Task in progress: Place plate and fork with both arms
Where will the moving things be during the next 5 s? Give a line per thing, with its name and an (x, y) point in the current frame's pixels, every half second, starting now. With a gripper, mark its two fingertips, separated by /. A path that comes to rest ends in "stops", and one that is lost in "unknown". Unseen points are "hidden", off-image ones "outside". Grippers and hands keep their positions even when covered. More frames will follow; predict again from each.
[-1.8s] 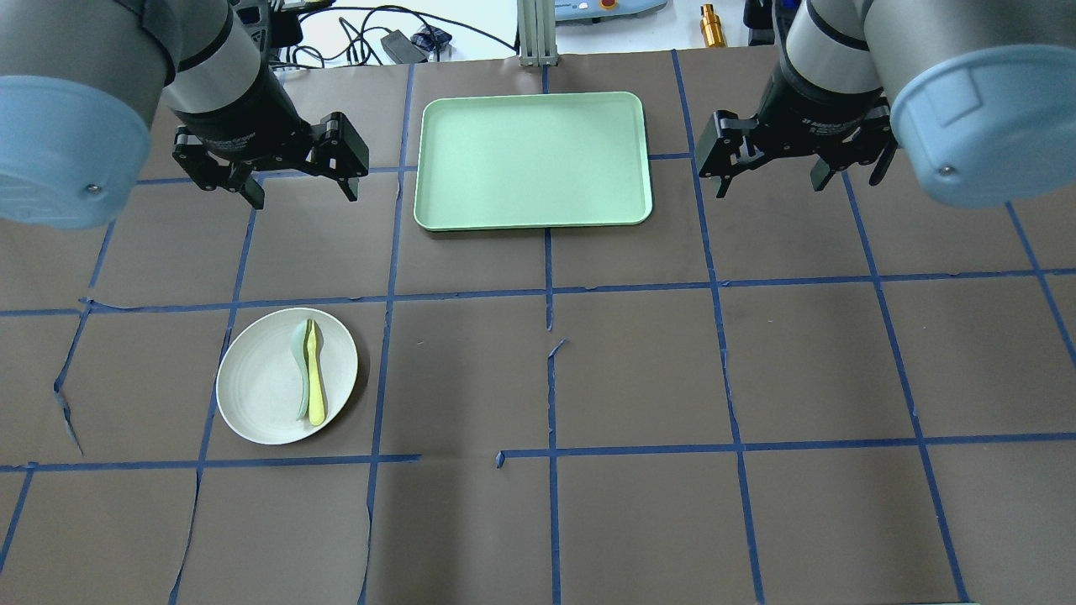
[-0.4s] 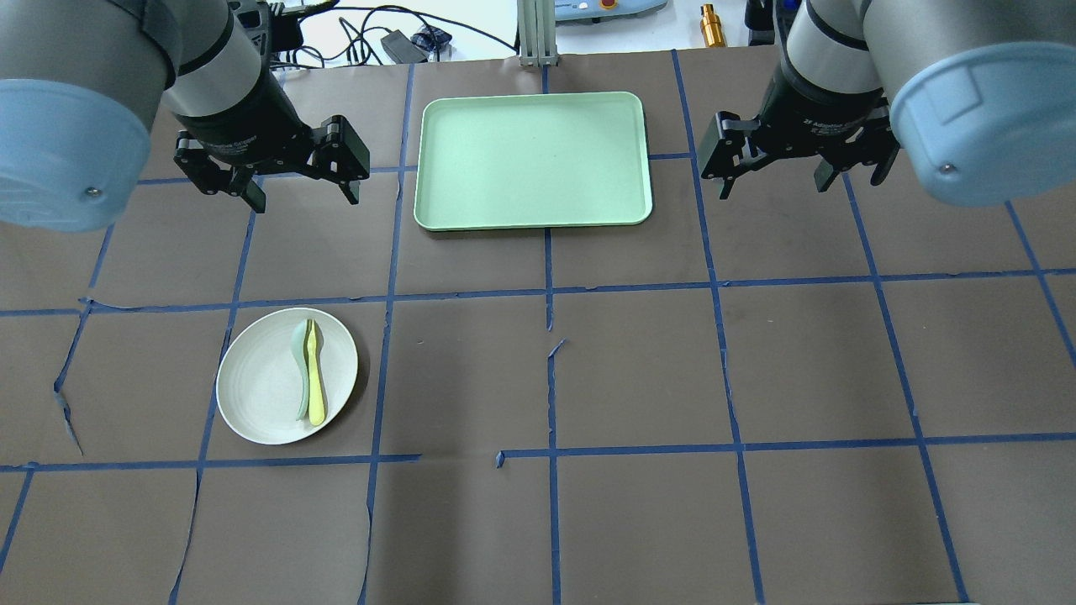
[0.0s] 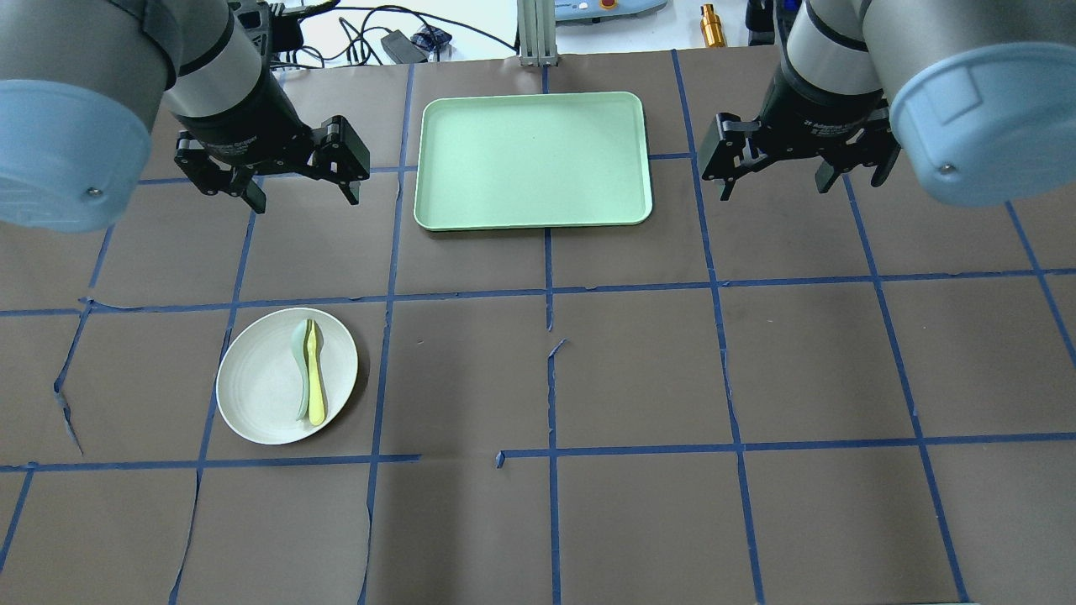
white round plate: (288, 375) (288, 375) (288, 375) (288, 375) (289, 372) (297, 355) (306, 339) (374, 271) (462, 187) (515, 168) (520, 170)
yellow fork: (314, 373) (314, 373) (314, 373) (314, 373) (316, 370) (322, 353) (328, 337) (394, 270) (480, 188) (530, 172) (534, 175)
pale green spoon: (301, 366) (301, 366) (301, 366) (301, 366) (302, 363) (307, 347) (311, 332) (378, 266) (465, 184) (517, 167) (521, 170)
robot's left gripper: (267, 206)/(352, 197) (265, 208)/(350, 199) (200, 260)/(275, 248) (191, 352)/(248, 341) (204, 380)/(249, 369) (224, 379)/(235, 377) (232, 357)/(240, 355) (315, 270)/(317, 270) (411, 183)/(413, 182) (463, 168)/(465, 167) (463, 176)/(465, 175)

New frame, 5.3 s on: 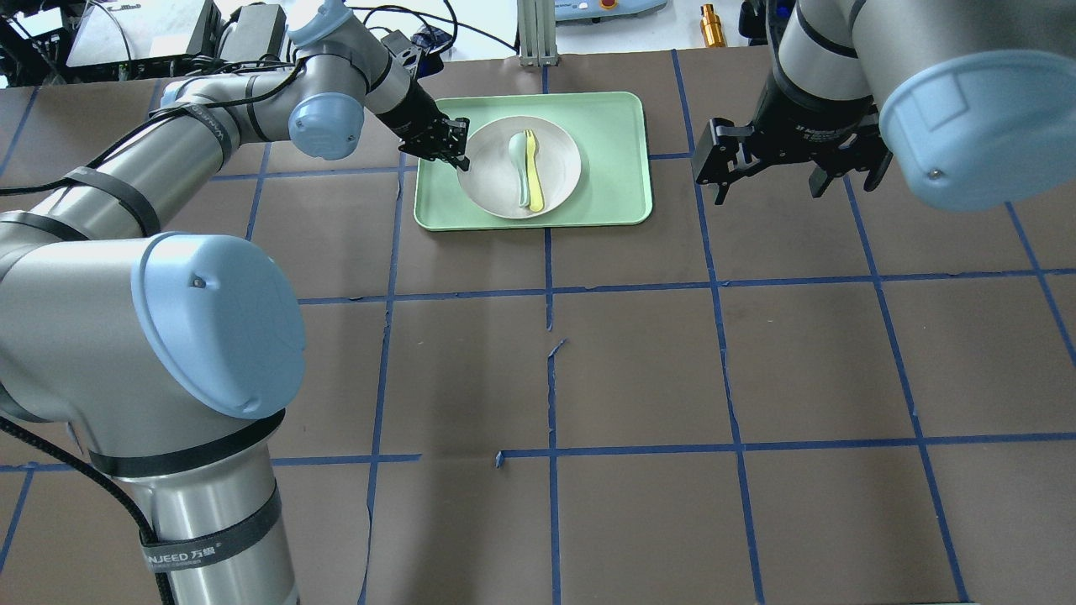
robot's left gripper: (462, 165)/(464, 165) (463, 158)/(465, 157) (465, 154)/(468, 154) (441, 149)/(473, 143) (363, 160)/(422, 154) (299, 191)/(381, 181) (283, 242)/(371, 231) (291, 247)/(376, 237) stops
robot's right gripper: (721, 196)/(810, 191) (721, 197)/(810, 191) (721, 198)/(810, 192) (721, 197)/(810, 192) (721, 197)/(810, 191) (721, 196)/(810, 190) (721, 195)/(810, 189) (721, 193)/(810, 188) (718, 193)/(806, 187) (681, 138)/(762, 130) (611, 111)/(676, 106)

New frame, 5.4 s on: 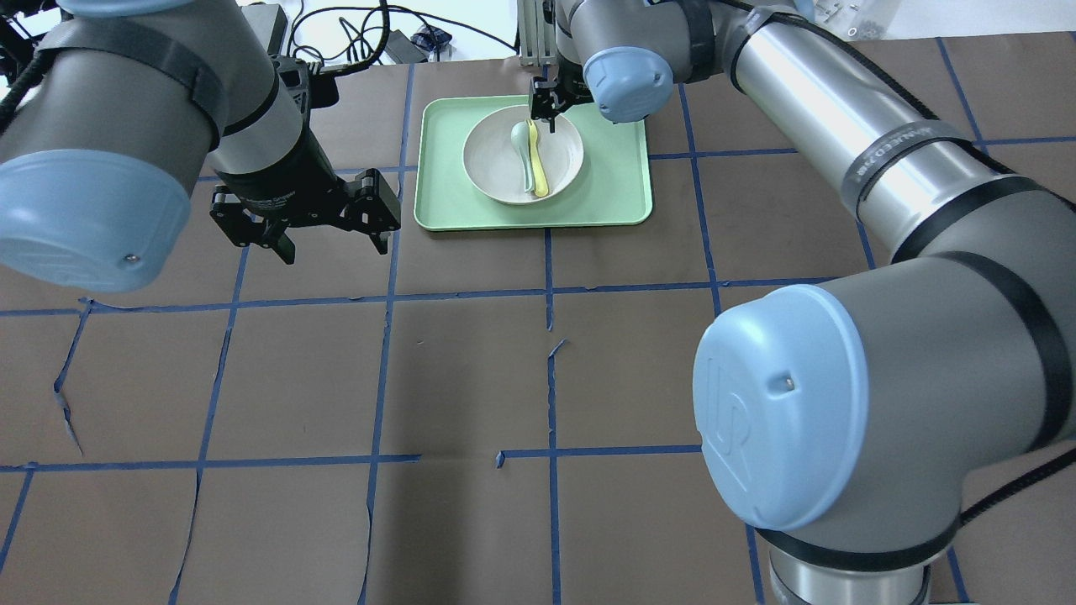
robot's right gripper: (556, 128)/(613, 121) (544, 149)/(575, 146) (543, 155)/(570, 153) (542, 156)/(569, 154) (542, 160)/(567, 157) (542, 163)/(565, 161) (544, 164)/(563, 163) (549, 167)/(562, 166) (545, 166)/(564, 164) stops

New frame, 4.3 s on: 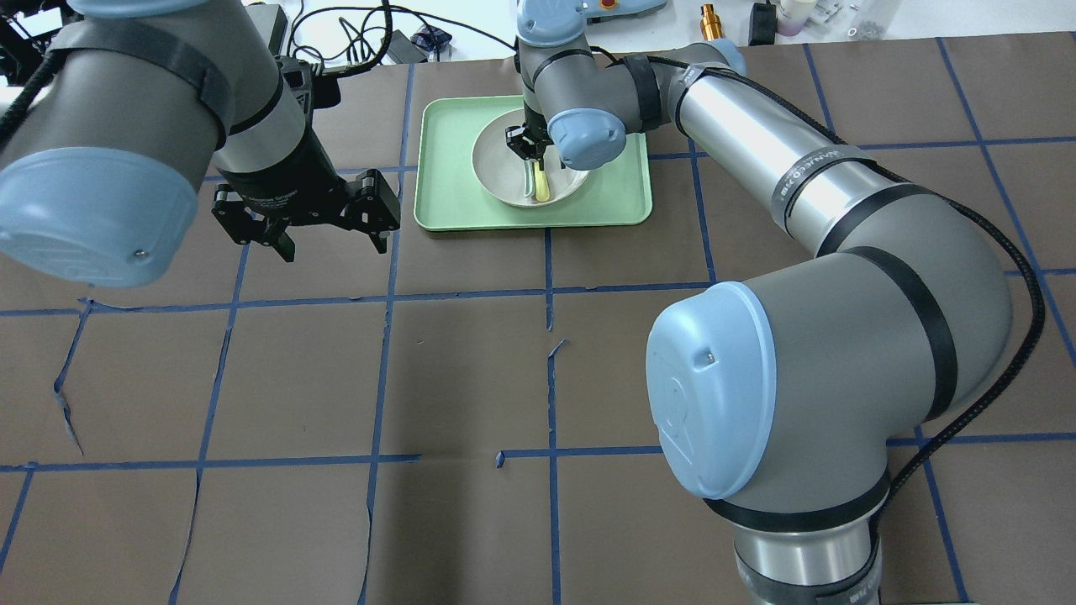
yellow fork: (540, 163) (540, 163) (542, 166) (546, 166) (551, 152) (592, 149) (634, 147) (627, 161) stops
robot's right gripper: (545, 165)/(565, 163) (541, 170)/(561, 168) (540, 179)/(559, 178) (544, 180)/(558, 178) (549, 166)/(561, 164) (619, 136)/(632, 136) (630, 162)/(642, 162) (622, 179)/(637, 179) (620, 161)/(676, 155) (696, 137)/(774, 132) (737, 214)/(827, 210)

